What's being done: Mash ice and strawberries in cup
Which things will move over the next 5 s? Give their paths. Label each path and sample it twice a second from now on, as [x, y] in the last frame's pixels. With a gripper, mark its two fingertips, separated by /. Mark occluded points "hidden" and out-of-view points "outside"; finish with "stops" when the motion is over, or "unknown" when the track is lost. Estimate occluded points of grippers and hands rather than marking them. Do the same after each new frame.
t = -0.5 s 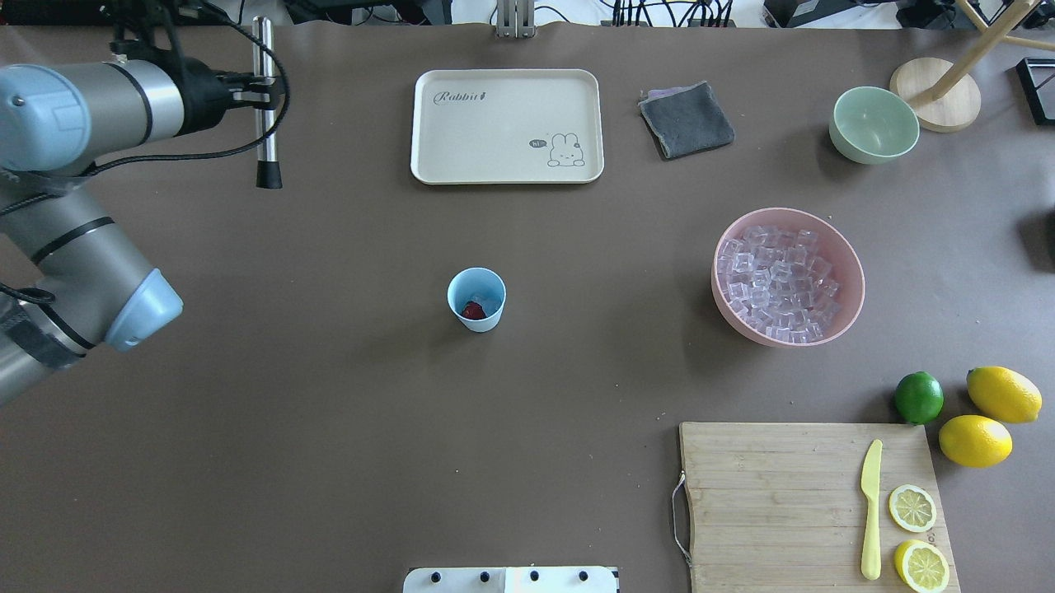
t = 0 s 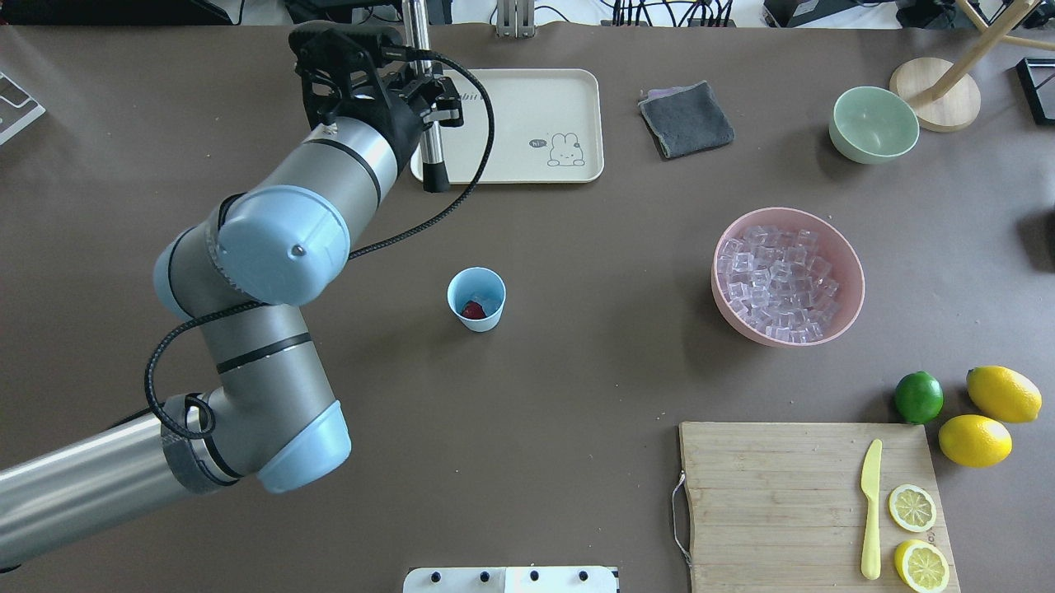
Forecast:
steel muddler with black tip: [427, 96] [446, 162] [465, 228] [471, 220] [467, 201] [468, 221] [401, 223] [275, 208] [119, 233] [24, 269] [10, 282]
robot's left gripper: [416, 70]/[438, 72] [457, 158]/[480, 160] [457, 206]/[477, 208] [460, 198]/[481, 200] [455, 177]/[477, 180] [455, 213]/[475, 215] [451, 159]/[473, 161] [317, 164]/[334, 163] [97, 210]/[113, 209] [16, 257]/[34, 259] outside/[34, 261]

